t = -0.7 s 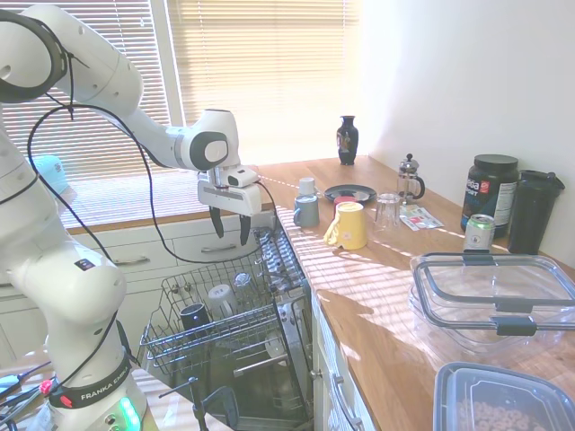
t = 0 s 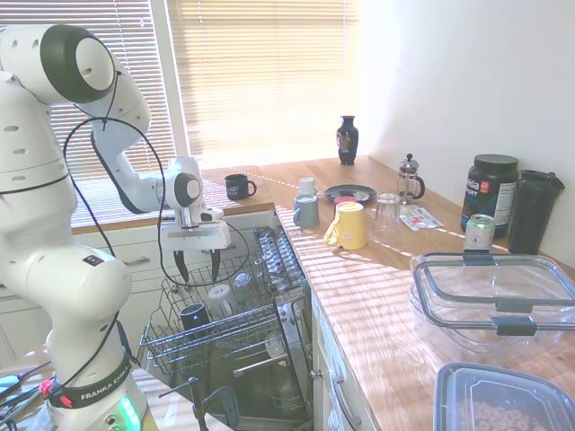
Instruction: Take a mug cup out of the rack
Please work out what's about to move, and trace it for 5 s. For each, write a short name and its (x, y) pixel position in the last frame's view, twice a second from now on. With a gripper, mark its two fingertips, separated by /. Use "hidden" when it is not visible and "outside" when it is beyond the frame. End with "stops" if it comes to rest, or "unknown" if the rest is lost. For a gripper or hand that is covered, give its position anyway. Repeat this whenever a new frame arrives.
dark navy mug: (197, 322) (197, 322) (197, 322) (197, 322) (197, 322) (196, 323) (194, 323) (193, 309) (195, 268) (231, 225) (273, 218)
gripper: (215, 278)/(190, 279) (201, 296)/(174, 303) (203, 308)/(176, 315) (204, 327)/(178, 335) (207, 328)/(181, 336) (201, 332)/(187, 336) (196, 333)/(189, 335) (194, 324)/(193, 324) (191, 279)/(191, 279) (231, 232)/(231, 232) (272, 229)/(272, 229)

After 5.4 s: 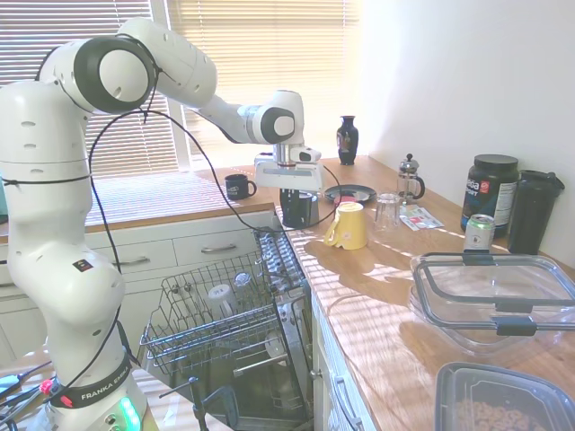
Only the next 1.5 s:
dark navy mug: (296, 209) (311, 223) (317, 220) (319, 221)
gripper: (292, 220)/(292, 220) (306, 230)/(305, 230) (312, 226)/(312, 226) (313, 227)/(312, 227)

